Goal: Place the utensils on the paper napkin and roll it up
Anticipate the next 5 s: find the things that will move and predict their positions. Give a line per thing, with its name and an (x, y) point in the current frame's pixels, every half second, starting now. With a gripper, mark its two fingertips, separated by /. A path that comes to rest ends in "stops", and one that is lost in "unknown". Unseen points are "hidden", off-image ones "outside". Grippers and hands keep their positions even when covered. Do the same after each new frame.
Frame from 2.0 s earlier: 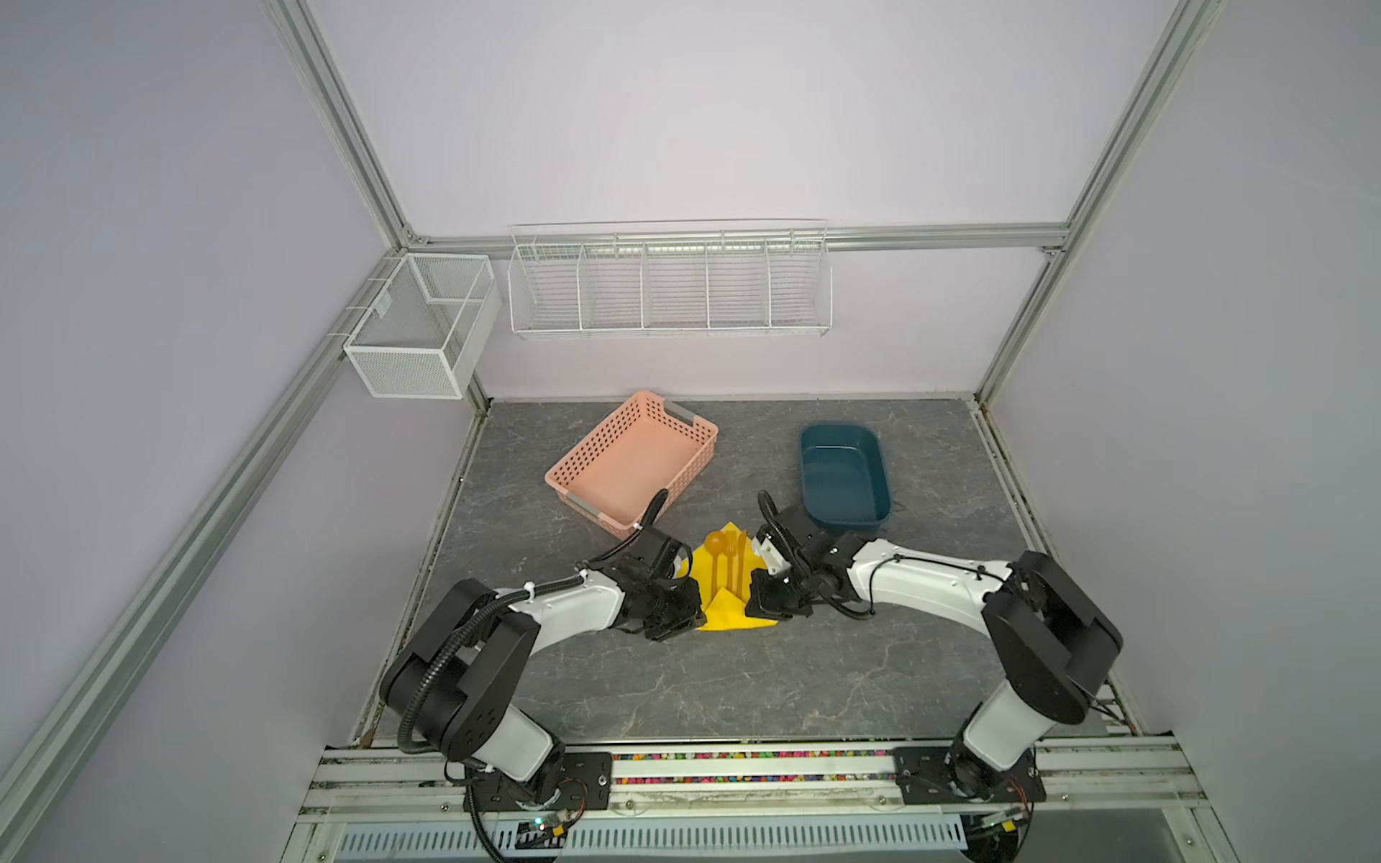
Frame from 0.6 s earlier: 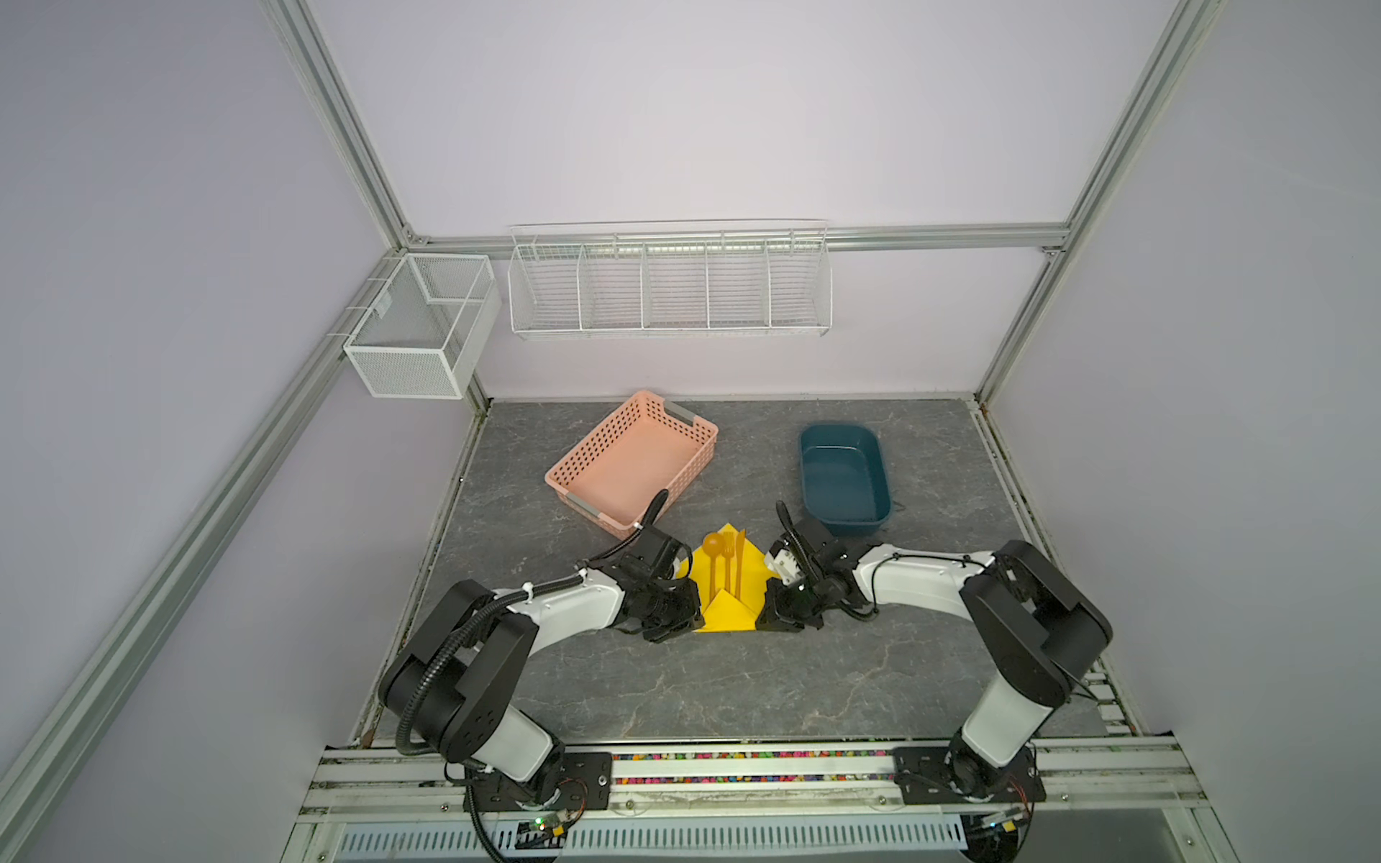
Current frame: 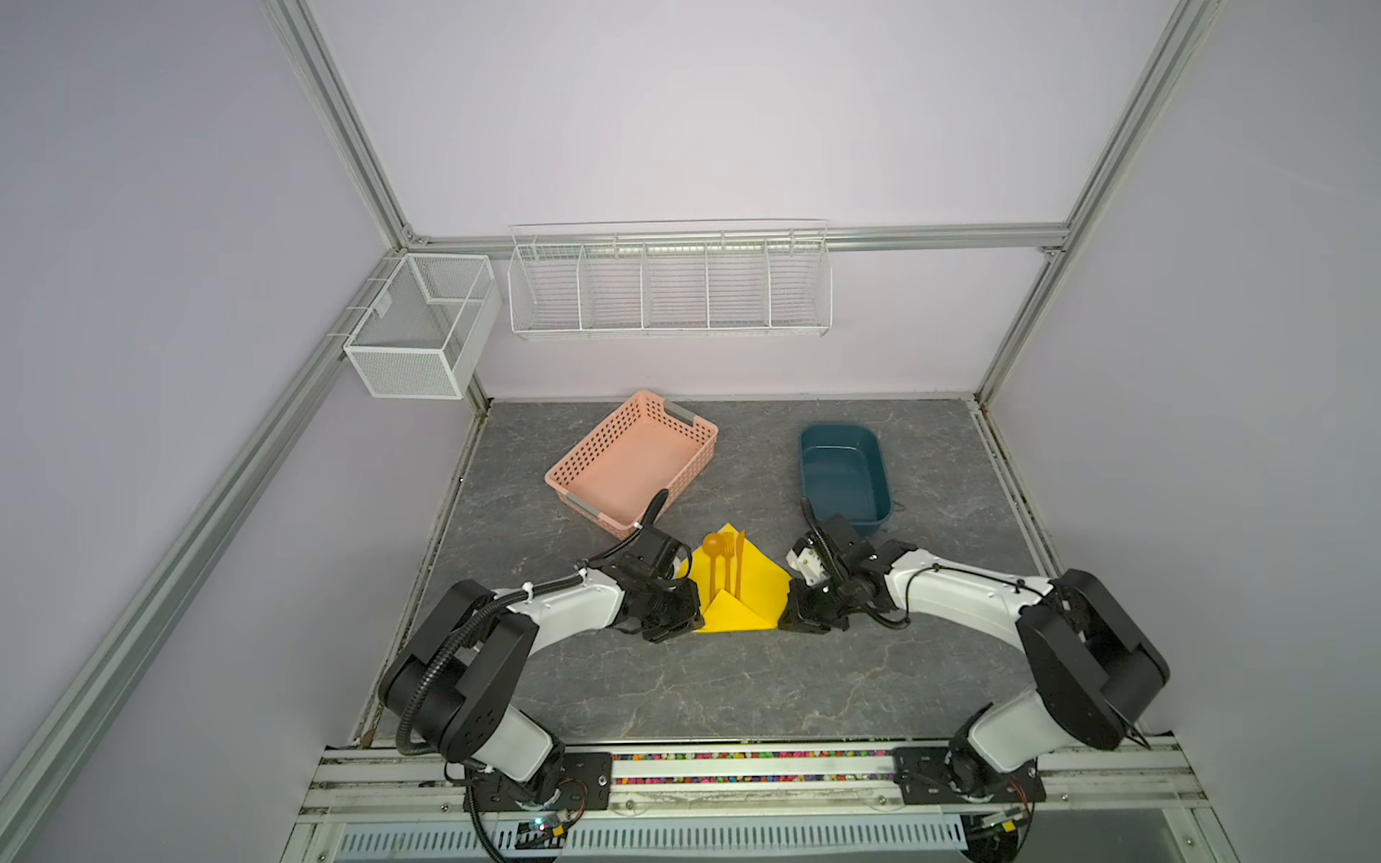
left gripper: (697, 628)/(706, 617) (697, 626)/(706, 615) (698, 626)/(706, 616) (698, 629)/(704, 620) (697, 626)/(703, 617) (715, 616)/(723, 606) (728, 609)/(737, 599) stops
right gripper: (783, 630)/(779, 624) (755, 630)/(751, 624) (753, 630)/(749, 624) (753, 630)/(749, 624) (756, 630)/(751, 624) (763, 631)/(757, 625) (777, 627)/(769, 618) (801, 612)/(788, 599) (801, 604)/(788, 591) (802, 596)/(789, 583) (800, 589)/(788, 577)

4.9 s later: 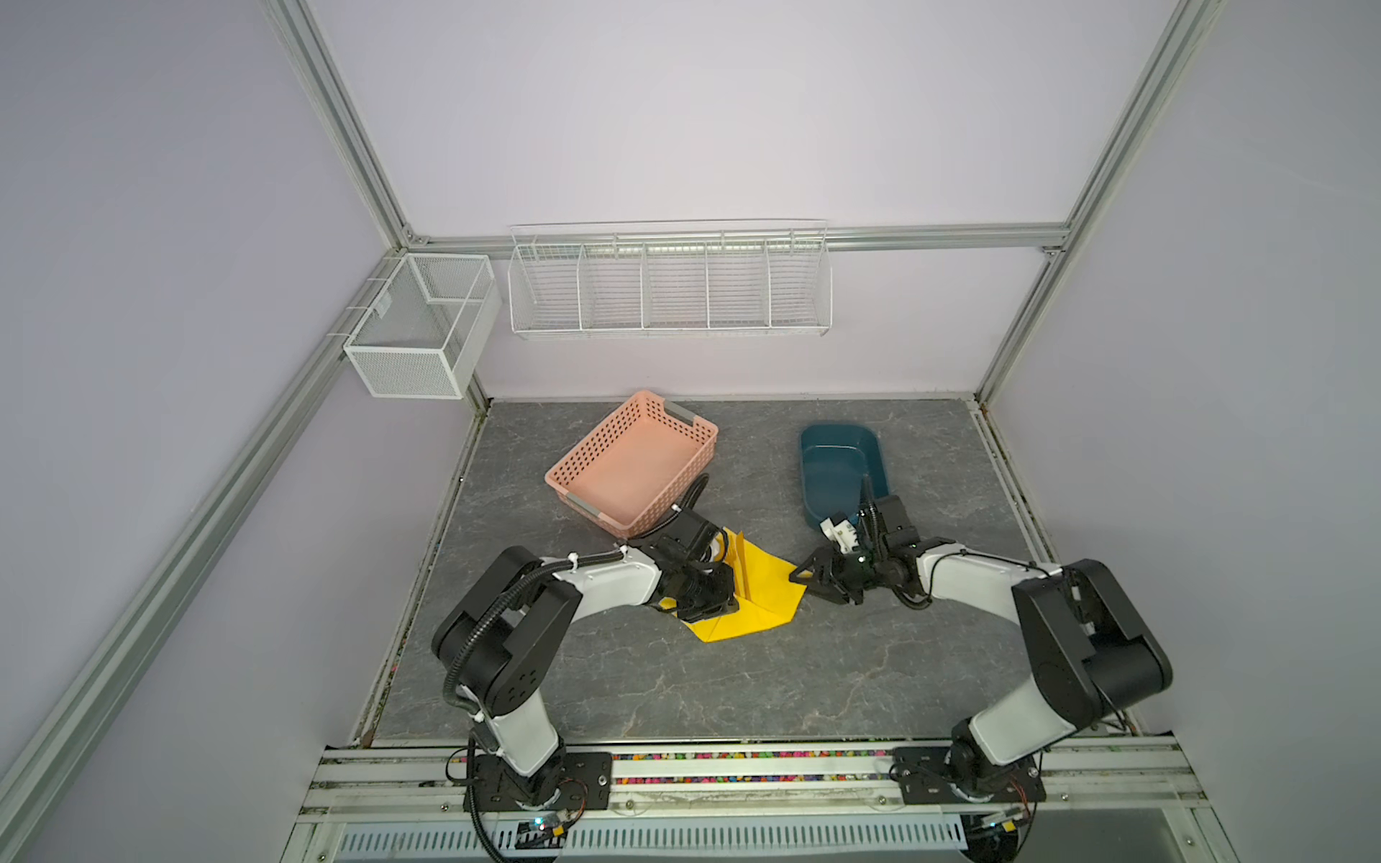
left gripper: (732, 613)/(738, 604) (732, 613)/(738, 604) (732, 613)/(738, 604) (732, 613)/(738, 604) (729, 615)/(736, 606) (712, 624)/(721, 615) (710, 627)/(719, 618) (709, 630)/(717, 622) (702, 627)/(711, 618) (689, 616)/(698, 606) (675, 604)/(684, 593)
right gripper: (803, 589)/(790, 576) (783, 589)/(777, 581) (769, 589)/(766, 583) (751, 589)/(747, 583) (736, 585)/(734, 578) (727, 591)/(725, 585) (723, 599)/(720, 591) (719, 606)/(715, 598) (715, 611)/(709, 602) (713, 613)/(702, 602) (710, 615)/(695, 602)

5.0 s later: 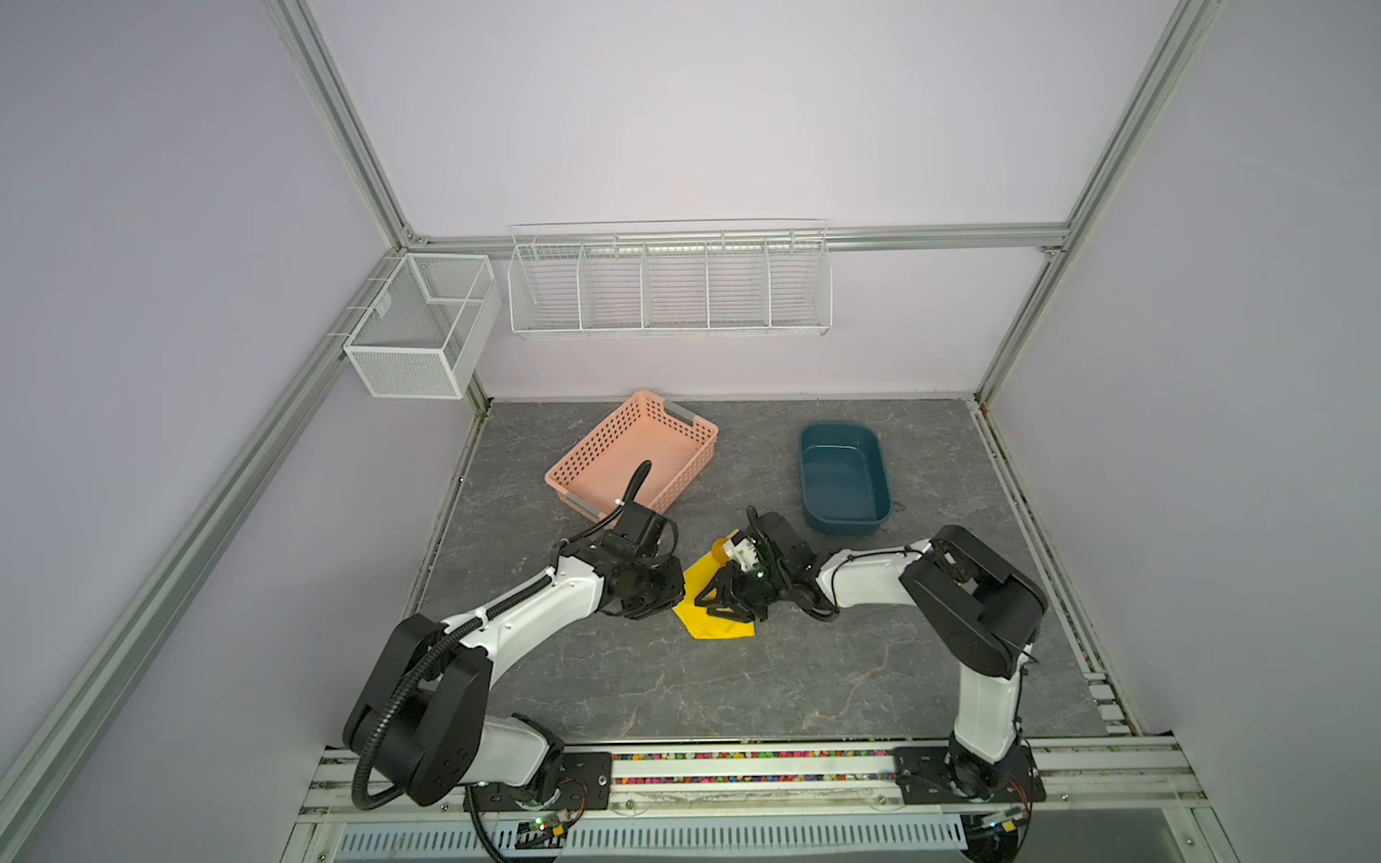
left gripper: (675, 604)/(684, 593) (692, 590)/(700, 581) (696, 591)/(705, 582) (698, 596)/(706, 587) (699, 600)/(708, 591) (698, 600)/(707, 592) (701, 600)/(710, 593) stops
right gripper: (710, 615)/(695, 602) (712, 617)/(698, 604) (714, 616)/(703, 605) (717, 614)/(708, 606) (721, 617)/(715, 610) (732, 633)/(727, 626) stops

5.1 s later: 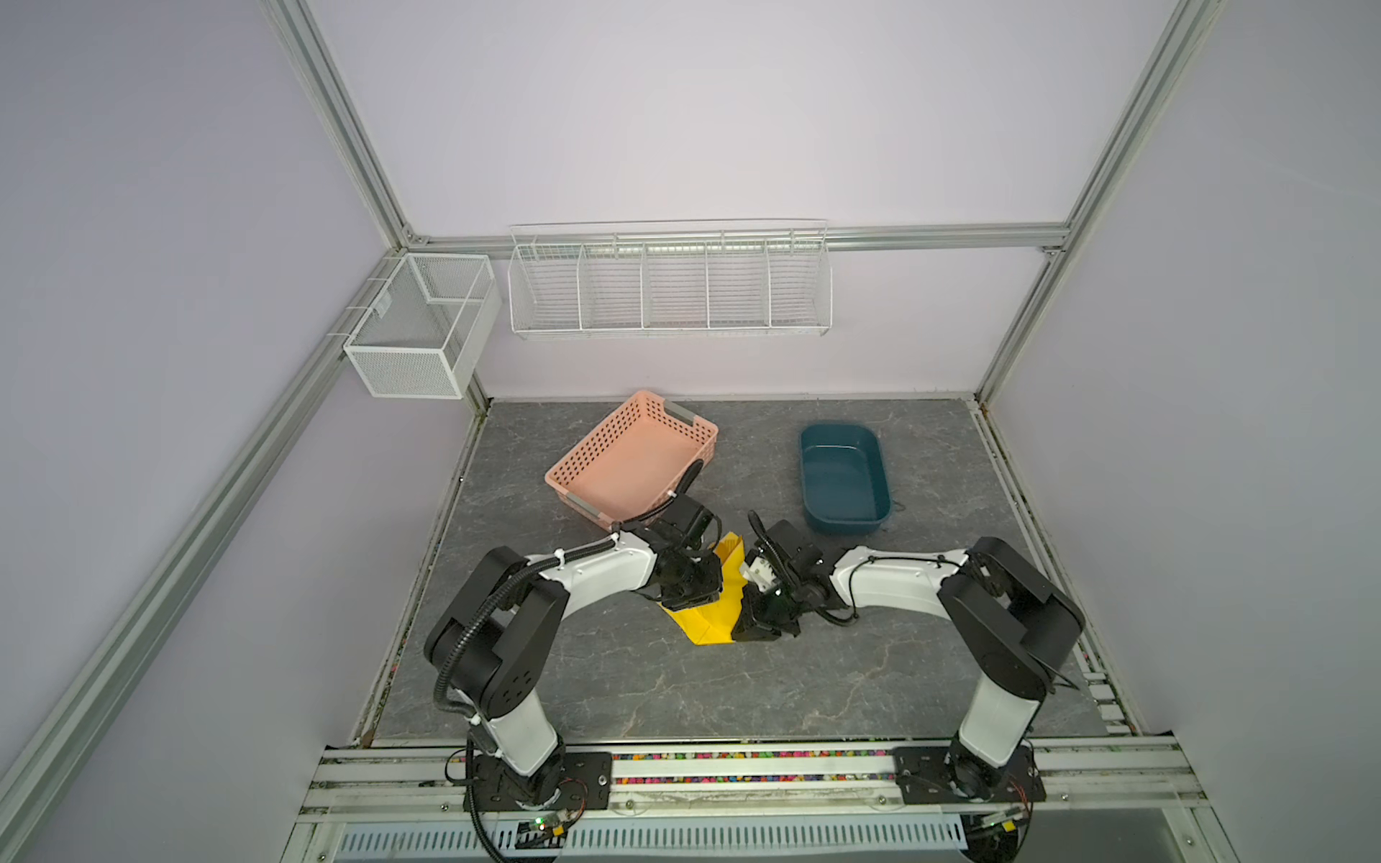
left gripper: (712, 602)/(721, 593) (716, 603)/(724, 595) (719, 604)/(727, 595) (718, 604)/(727, 595) (715, 605)/(724, 596) (709, 609)/(718, 600) (697, 610)/(705, 601) (677, 609)/(686, 598) (658, 608)/(667, 595) (668, 600)/(674, 589) (678, 591)/(681, 582)

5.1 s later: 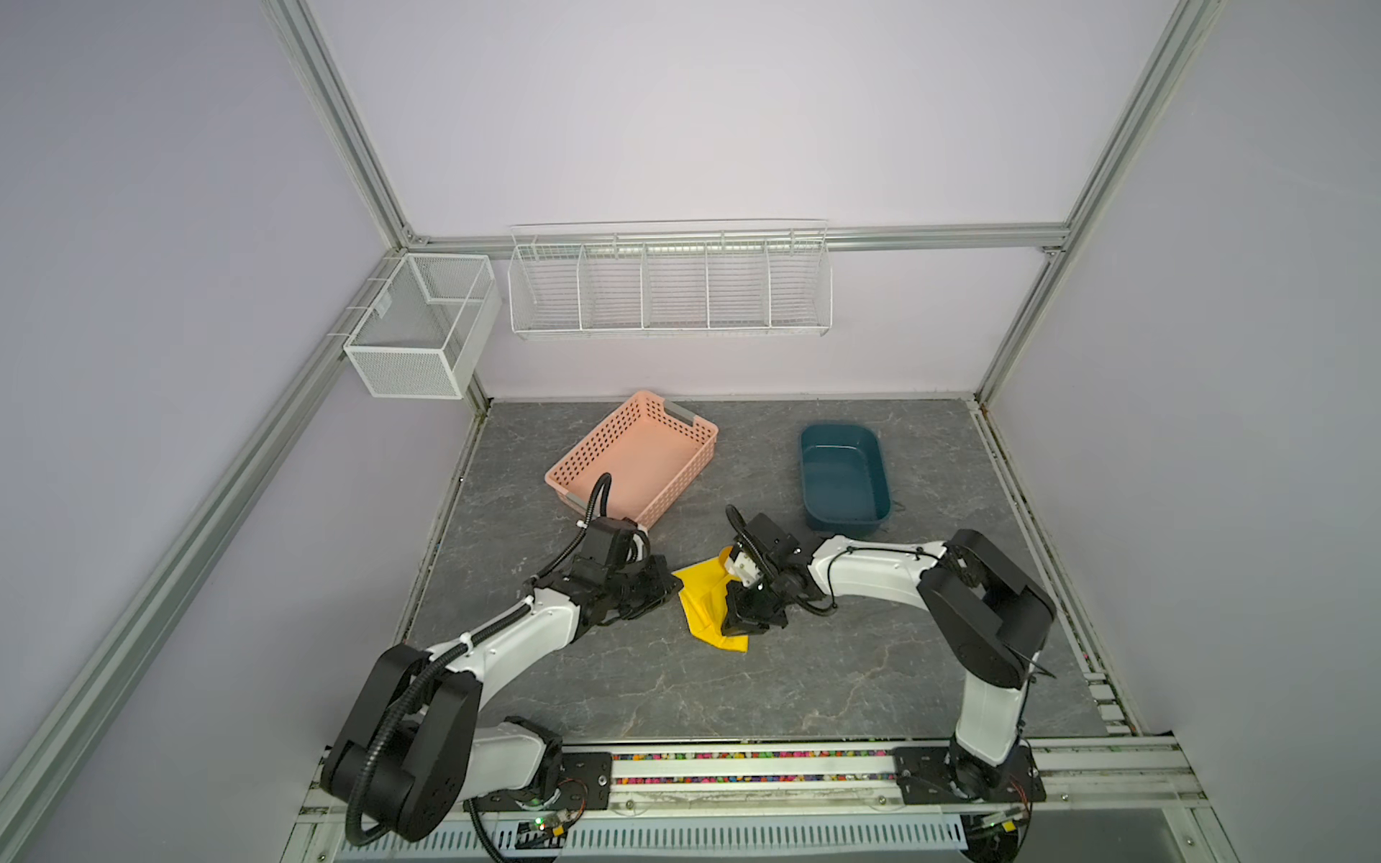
yellow paper napkin: (714, 598) (719, 600) (723, 603) (726, 604) (727, 604) (728, 604) (730, 603) (733, 607) stops
left gripper: (680, 589)/(682, 580) (698, 589)/(700, 581) (716, 589)/(718, 582) (724, 590)/(726, 584) (725, 591)/(727, 585) (725, 591)/(728, 585) (729, 593)/(731, 587) (739, 605)/(741, 599) (750, 613)/(752, 607) stops
right gripper: (727, 634)/(721, 628) (727, 636)/(721, 630) (727, 638)/(721, 631) (727, 635)/(721, 630) (724, 634)/(717, 629) (722, 634)/(715, 627) (749, 618)/(742, 609) (768, 616)/(761, 606) (763, 603)/(755, 595) (765, 608)/(756, 600) (766, 627)/(757, 617)

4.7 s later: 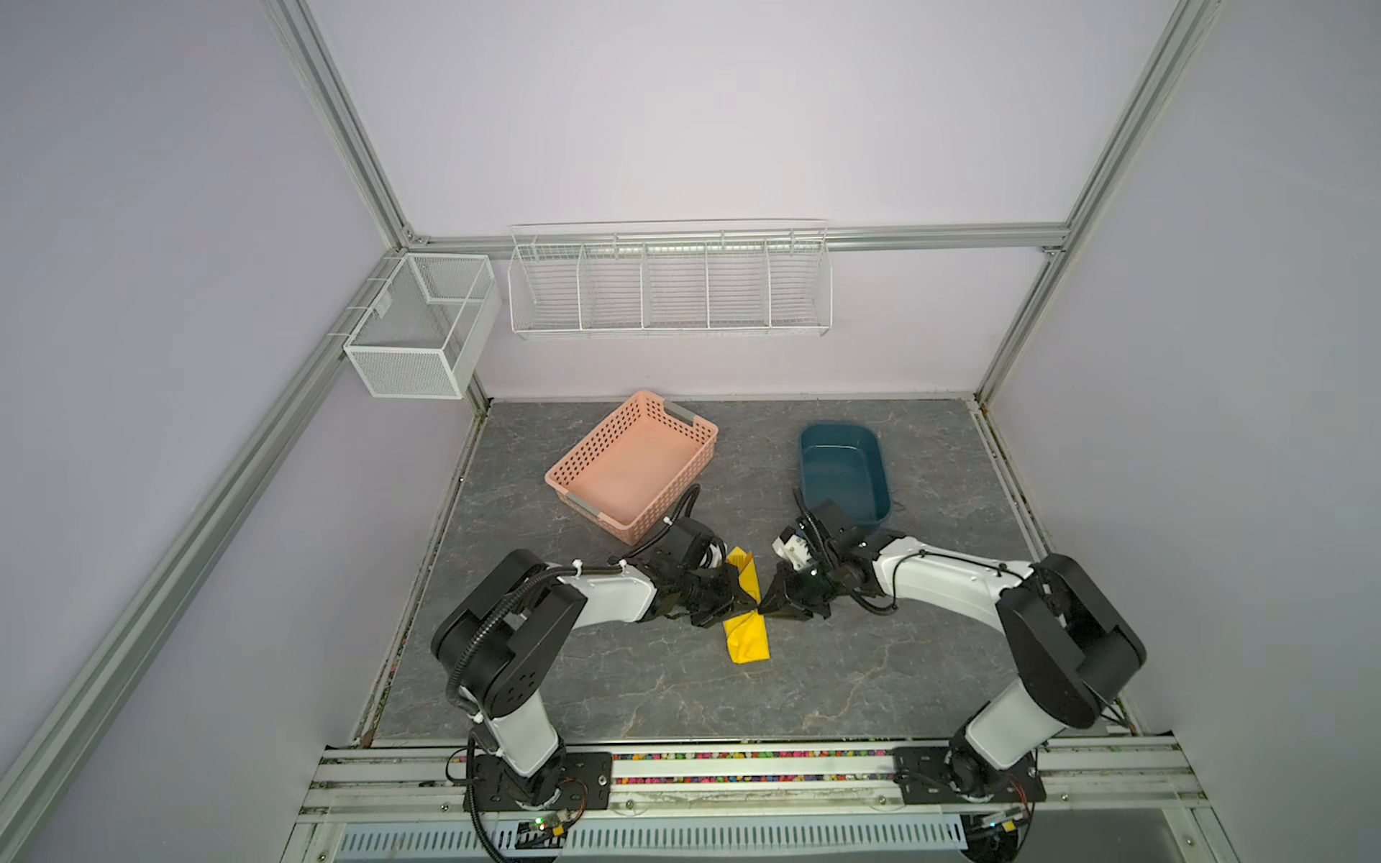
right gripper: (768, 617)/(760, 608) (764, 634)/(756, 623) (760, 650)/(752, 638) (760, 654)/(751, 641) (769, 651)/(760, 639) (771, 648)/(761, 638) (769, 649)/(757, 639) (772, 652)/(763, 644) (778, 656)/(771, 649) stops

